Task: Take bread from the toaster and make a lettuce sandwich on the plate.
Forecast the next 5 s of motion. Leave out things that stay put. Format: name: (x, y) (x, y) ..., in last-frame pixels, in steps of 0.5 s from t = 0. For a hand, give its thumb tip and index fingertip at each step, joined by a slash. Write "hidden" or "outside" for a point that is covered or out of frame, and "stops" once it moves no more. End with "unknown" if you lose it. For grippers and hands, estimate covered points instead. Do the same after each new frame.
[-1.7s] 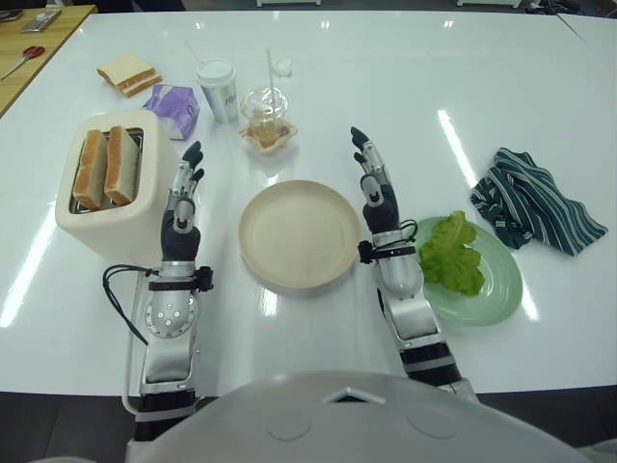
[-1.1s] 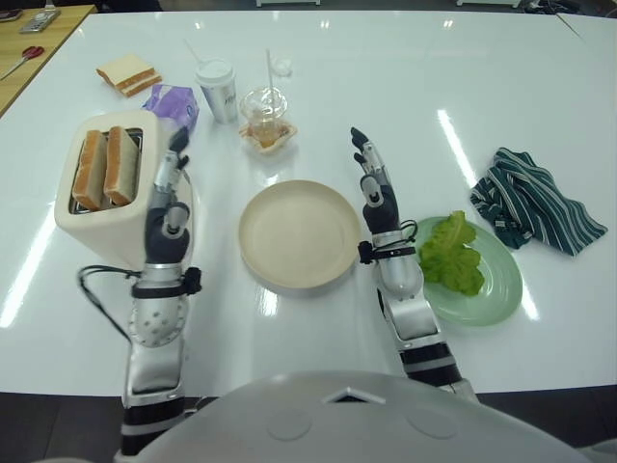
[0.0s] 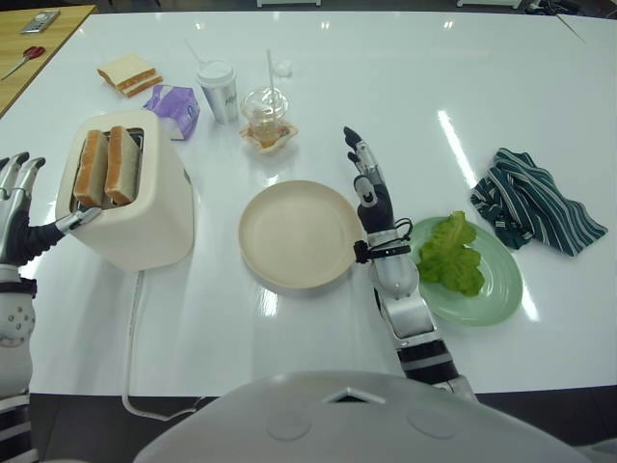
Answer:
white bread slice: (97, 176) (97, 176) (97, 173) (94, 166) (80, 149) (58, 130) (159, 118) (272, 193) (299, 236) stops
left robot hand: (100, 210)/(43, 160) (109, 204)/(52, 154) (108, 194)/(63, 156) (95, 177)/(71, 163) (75, 149)/(51, 139) (28, 105)/(14, 108) (118, 77)/(105, 77) (259, 161)/(243, 147) (296, 198)/(289, 177) (273, 172)/(264, 132) (257, 164)/(246, 122)
right robot hand: (360, 180)/(345, 128) (357, 181)/(343, 127) (354, 182)/(342, 127) (354, 184)/(342, 129) (354, 185)/(343, 131) (355, 184)/(344, 130) (394, 167)/(382, 107) (423, 151)/(413, 83) (436, 149)/(428, 74) (451, 242)/(450, 172) (452, 264)/(449, 217)

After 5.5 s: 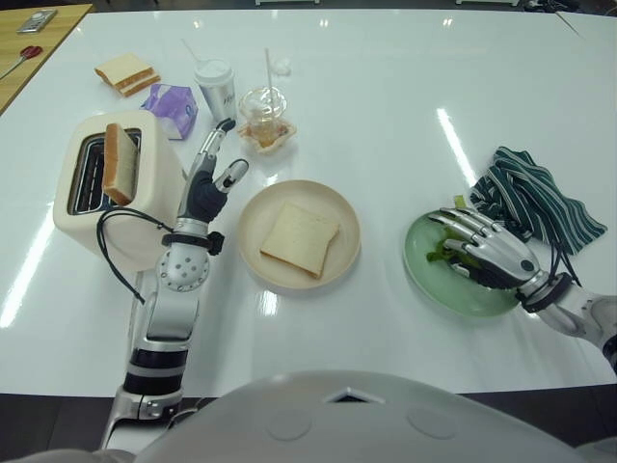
green lettuce leaf: (460, 243) (439, 227) (349, 210) (310, 223) (307, 225) stops
left robot hand: (246, 163)/(233, 122) (244, 163)/(232, 121) (236, 159)/(224, 115) (235, 156)/(224, 110) (236, 157)/(225, 112) (237, 158)/(226, 114) (191, 171)/(161, 123) (145, 184)/(97, 133) (142, 188)/(91, 141) (149, 191)/(99, 148) (142, 185)/(101, 154)
right robot hand: (450, 263)/(443, 243) (437, 251)/(428, 228) (359, 232)/(345, 213) (314, 251)/(297, 232) (316, 266)/(284, 228) (318, 282)/(270, 223) (322, 287)/(276, 222) (325, 293)/(282, 221) (324, 296)/(282, 222) stops

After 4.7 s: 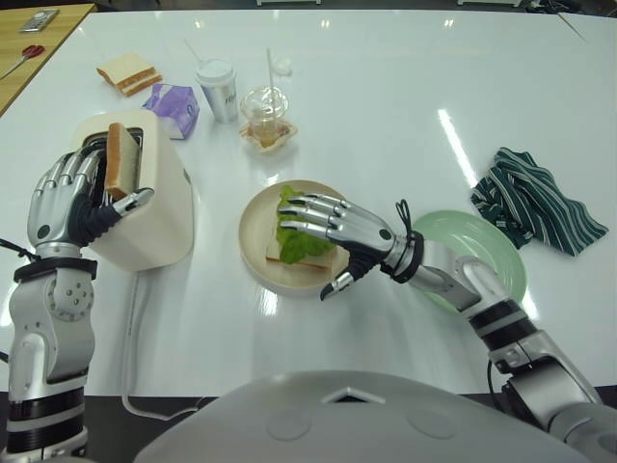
white bread slice: (124, 170) (123, 164) (111, 150) (84, 130) (111, 111) (278, 166) (293, 190) (309, 214) (305, 221) (303, 224) (303, 225)
left robot hand: (152, 192)/(102, 151) (135, 181)/(101, 156) (105, 160)/(81, 144) (56, 127)/(31, 114) (68, 105)/(44, 94) (248, 149)/(236, 132) (271, 169)/(263, 151) (295, 189)/(290, 171) (292, 195)/(287, 178) (292, 186)/(293, 172) (271, 139)/(286, 114)
right robot hand: (321, 298)/(280, 224) (320, 297)/(281, 224) (320, 297)/(282, 223) (320, 296)/(283, 223) (324, 283)/(291, 209) (361, 237)/(343, 163) (368, 230)/(356, 156) (376, 223)/(369, 149) (375, 225)/(368, 151) (373, 226)/(366, 153) (373, 231)/(364, 157)

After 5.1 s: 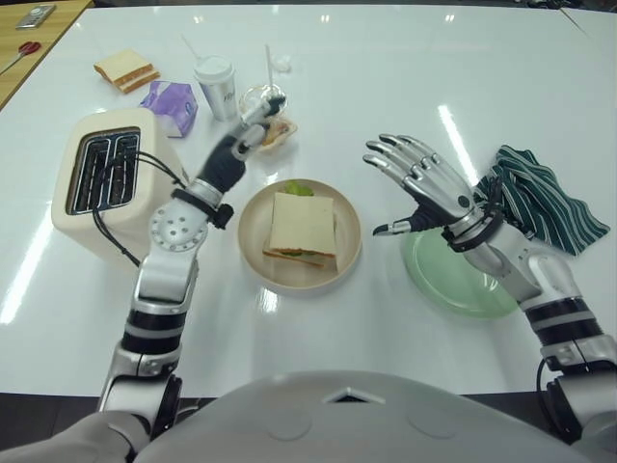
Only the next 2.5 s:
white bread slice: (299, 236) (299, 236) (301, 232) (303, 212) (302, 189) (302, 182)
white bread slice: (303, 225) (303, 225) (305, 220) (306, 201) (305, 180) (306, 173)
green lettuce leaf: (304, 223) (304, 223) (305, 219) (307, 200) (306, 179) (306, 172)
beige plate: (300, 234) (300, 234) (302, 230) (304, 210) (303, 188) (303, 181)
left robot hand: (265, 127)/(283, 100) (240, 334)/(250, 310) (260, 332)/(267, 314) (278, 276)/(281, 260) (268, 242)/(268, 212) (243, 228)/(240, 162)
right robot hand: (373, 232)/(363, 158) (379, 273)/(366, 255) (357, 329)/(342, 310) (325, 295)/(314, 278) (317, 263)/(309, 232) (330, 263)/(314, 193)

